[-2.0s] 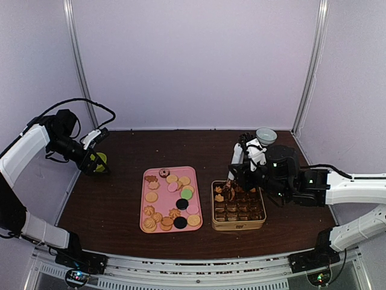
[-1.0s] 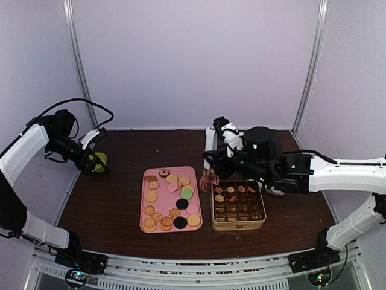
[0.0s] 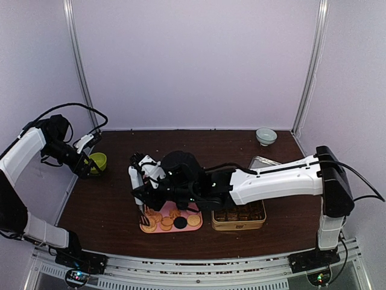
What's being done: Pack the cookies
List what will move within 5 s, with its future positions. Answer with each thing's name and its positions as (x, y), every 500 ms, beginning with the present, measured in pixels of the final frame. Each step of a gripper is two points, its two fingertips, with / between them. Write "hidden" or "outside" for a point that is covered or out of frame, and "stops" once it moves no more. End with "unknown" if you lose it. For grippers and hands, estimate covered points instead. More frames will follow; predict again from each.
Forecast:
white-handled tongs: (138, 195) (139, 197) (141, 199) (142, 200) (150, 177) (193, 163) (213, 161) (175, 170) (144, 183) (145, 185) (150, 181)
golden swirl cookie: (149, 224) (149, 223) (148, 222) (147, 221) (147, 214) (147, 213) (147, 213) (147, 213) (147, 213) (147, 213) (151, 208)
robot's right gripper: (132, 193)/(140, 184) (133, 197)/(141, 188) (135, 199)/(142, 191) (135, 199)/(141, 192) (143, 177)/(149, 170) (194, 158)/(199, 155) (211, 157)/(216, 154) (168, 167)/(174, 163) (139, 179)/(147, 172) (140, 179)/(148, 173) (140, 183)/(146, 178)

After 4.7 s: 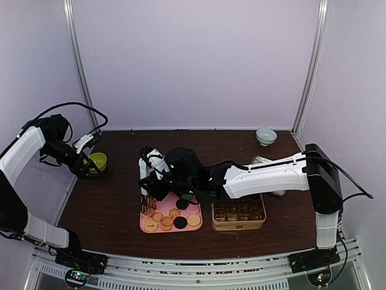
white-handled tongs: (145, 186) (153, 178) (162, 170) (208, 162) (248, 163) (250, 166) (250, 167) (249, 164) (222, 160) (188, 173) (159, 191)
golden swirl cookie: (147, 213) (152, 206) (158, 199) (200, 189) (238, 189) (242, 192) (243, 195) (242, 197) (242, 198) hidden hidden
robot's left gripper: (93, 167)/(102, 176) (93, 167)/(102, 176) (93, 167)/(102, 177) (93, 167)/(102, 177) (94, 168)/(102, 177) (94, 168)/(102, 177) (94, 168)/(102, 177) (94, 167)/(102, 176) (91, 168)/(101, 177) (79, 165)/(93, 176) (82, 165)/(96, 174)
robot's right gripper: (140, 182)/(147, 176) (140, 183)/(145, 179) (149, 174)/(154, 170) (216, 151)/(221, 148) (247, 159)/(253, 156) (248, 161)/(253, 158) (247, 164)/(252, 161) (246, 162)/(253, 158) (222, 153)/(229, 148) (157, 179)/(163, 173) (151, 190)/(157, 183)

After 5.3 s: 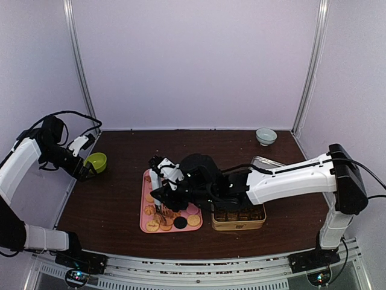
white-handled tongs: (158, 196) (161, 197) (172, 191) (202, 173) (232, 161) (260, 168) (259, 171) (258, 172) (237, 168) (189, 172) (158, 184)
round golden biscuit: (167, 221) (167, 220) (174, 213) (200, 196) (227, 184) (257, 191) (255, 194) (253, 197) (253, 198) (253, 198) hidden
robot's right gripper: (152, 194)/(159, 186) (155, 197)/(162, 189) (159, 195)/(163, 190) (171, 170)/(175, 165) (236, 156)/(241, 153) (258, 164)/(263, 161) (256, 166)/(261, 163) (254, 167)/(261, 163) (251, 154)/(258, 150) (186, 168)/(192, 163) (150, 183)/(156, 177)

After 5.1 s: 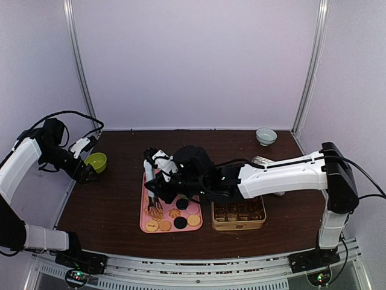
white-handled tongs: (151, 188) (146, 186) (145, 187) (142, 185) (147, 191) (149, 195) (148, 176) (207, 173) (223, 177) (225, 181) (225, 182)
golden star-shaped cookie: (149, 210) (149, 210) (149, 210) (149, 210) (149, 210) (150, 211) (150, 194) (201, 192) (216, 195) (218, 199) (219, 201)
robot's right gripper: (147, 185)/(152, 179) (141, 181)/(149, 174) (140, 184)/(148, 177) (136, 182)/(144, 174) (143, 188)/(150, 181) (145, 193)/(152, 186) (143, 172)/(150, 165) (202, 170)/(210, 163) (221, 175)/(229, 169) (222, 179)/(230, 174) (222, 179)/(229, 174)

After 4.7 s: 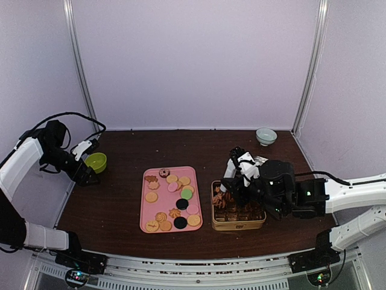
white-handled tongs: (226, 183) (225, 181) (224, 181) (224, 182) (225, 184) (227, 186) (226, 176) (207, 171) (181, 176) (164, 186) (156, 191)
robot's left gripper: (88, 171)/(100, 182) (89, 170)/(100, 181) (90, 166)/(101, 177) (90, 166)/(101, 177) (90, 165)/(101, 176) (90, 164)/(101, 174) (90, 162)/(101, 172) (88, 161)/(100, 171) (83, 158)/(96, 170) (81, 165)/(94, 177) (81, 167)/(94, 179)
robot's right gripper: (222, 180)/(230, 175) (220, 179)/(228, 174) (218, 179)/(227, 173) (218, 181)/(227, 175) (221, 185)/(229, 178) (222, 185)/(231, 178) (224, 173)/(233, 166) (202, 165)/(211, 158) (175, 174)/(184, 166) (155, 183)/(162, 174) (151, 189)/(158, 181)

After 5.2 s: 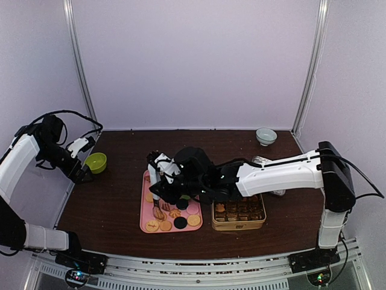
white-handled tongs: (156, 191) (157, 191) (156, 191) (156, 191) (156, 192) (156, 193) (153, 193) (154, 193) (163, 190) (200, 176) (226, 166)
golden swirl cookie: (160, 217) (160, 217) (160, 217) (160, 217) (161, 217) (162, 216) (162, 215) (163, 214) (169, 211) (199, 198) (220, 190)
robot's right gripper: (151, 189)/(158, 182) (152, 189)/(159, 182) (152, 189)/(158, 182) (151, 189)/(157, 183) (152, 189)/(158, 183) (152, 192)/(159, 183) (148, 191)/(156, 183) (149, 193)/(156, 186) (150, 186)/(157, 179) (169, 164)/(176, 157) (229, 169)/(237, 163)

